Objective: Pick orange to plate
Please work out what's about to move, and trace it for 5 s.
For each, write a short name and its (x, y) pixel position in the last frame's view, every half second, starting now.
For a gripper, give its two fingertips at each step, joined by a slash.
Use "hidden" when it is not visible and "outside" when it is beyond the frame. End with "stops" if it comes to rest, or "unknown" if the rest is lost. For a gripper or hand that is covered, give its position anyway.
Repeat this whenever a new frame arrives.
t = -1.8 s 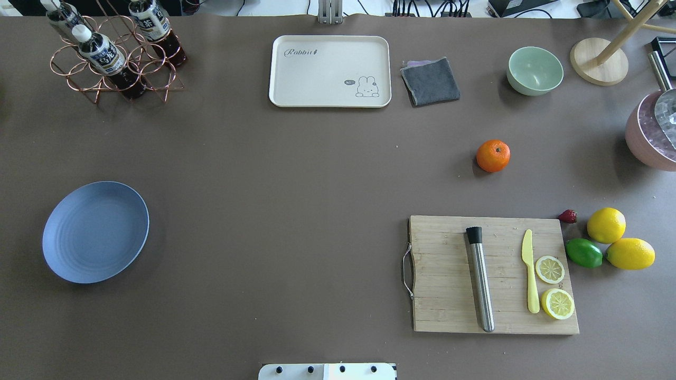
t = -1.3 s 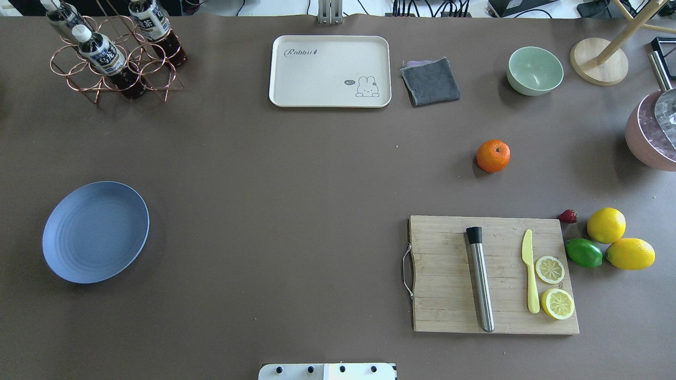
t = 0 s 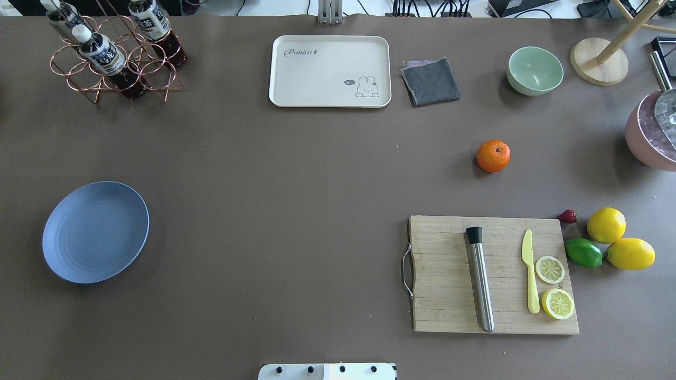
blue plate: (96, 232) (96, 232) (96, 232) (96, 232) (96, 232) (106, 224) (130, 204) (221, 173) (308, 152) (322, 162) (336, 171)
robot's left gripper: outside outside outside (30, 198)/(58, 200) (53, 215)/(79, 217) (67, 218)/(73, 219) (89, 195)/(91, 195) (182, 143)/(184, 143) (265, 152)/(267, 152) (285, 164)/(291, 163) (201, 135)/(231, 132)
robot's right gripper: outside outside outside outside outside outside outside outside outside outside (644, 118)/outside

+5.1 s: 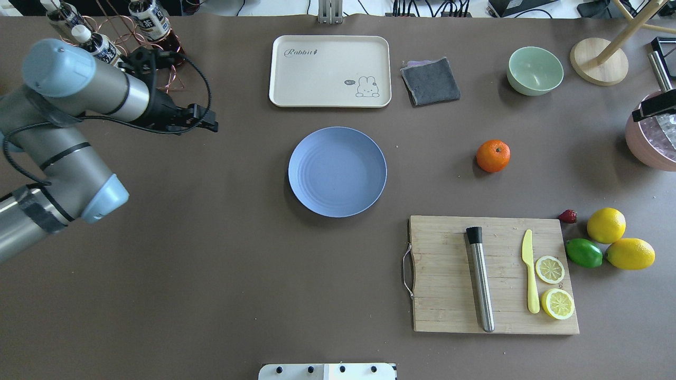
orange: (493, 155) (493, 155) (493, 155) (493, 155) (493, 155) (492, 155) (451, 144) (396, 135) (352, 153) (334, 164) (335, 171)
robot's left gripper: (182, 132)/(213, 129) (18, 121)/(52, 129) outside outside outside outside outside outside outside stops
robot's right gripper: (636, 117)/(675, 114) (558, 118)/(597, 117) (498, 128)/(537, 125) (483, 147)/(521, 143) (480, 150)/(516, 145) (476, 157)/(512, 153) (455, 146)/(484, 145) (371, 130)/(403, 134) (330, 148)/(360, 153) (319, 164)/(348, 170) (320, 170)/(349, 175)

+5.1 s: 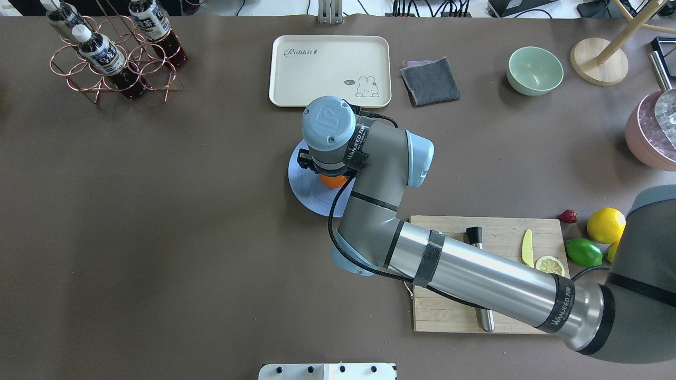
robot's right gripper: (320, 168)/(350, 174) (340, 122)/(379, 129) (470, 93)/(510, 92) (632, 113)/(672, 101) outside outside outside stops

